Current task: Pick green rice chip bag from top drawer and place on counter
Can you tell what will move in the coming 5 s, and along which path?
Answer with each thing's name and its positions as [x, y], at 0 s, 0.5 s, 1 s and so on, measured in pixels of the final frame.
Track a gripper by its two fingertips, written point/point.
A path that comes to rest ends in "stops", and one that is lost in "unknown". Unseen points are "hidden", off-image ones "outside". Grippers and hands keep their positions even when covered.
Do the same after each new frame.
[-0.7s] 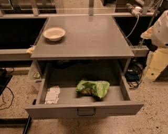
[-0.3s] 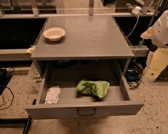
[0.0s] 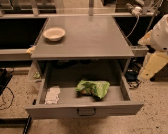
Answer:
robot gripper: [141, 79]/[138, 43] [122, 72]/[122, 58] [109, 73]/[110, 67] [99, 78]/[100, 74] [89, 83]/[90, 80] [86, 83]/[87, 80] [86, 83]/[86, 80] [85, 89]/[87, 78] [85, 94]/[88, 75] [85, 98]/[88, 75] [86, 94]/[88, 82]

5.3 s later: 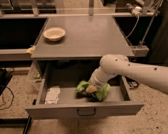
green rice chip bag: [93, 90] [96, 87] [100, 81] [105, 71] [107, 56] [109, 41] [110, 36] [103, 34] [95, 32] stops
robot gripper: [86, 91]/[87, 87] [89, 86]/[90, 82] [93, 79]/[94, 75] [98, 69]/[99, 64] [100, 53]/[101, 47] [102, 37]/[103, 31] [103, 32]/[104, 26] [96, 31]/[98, 25] [90, 30]/[90, 25] stops

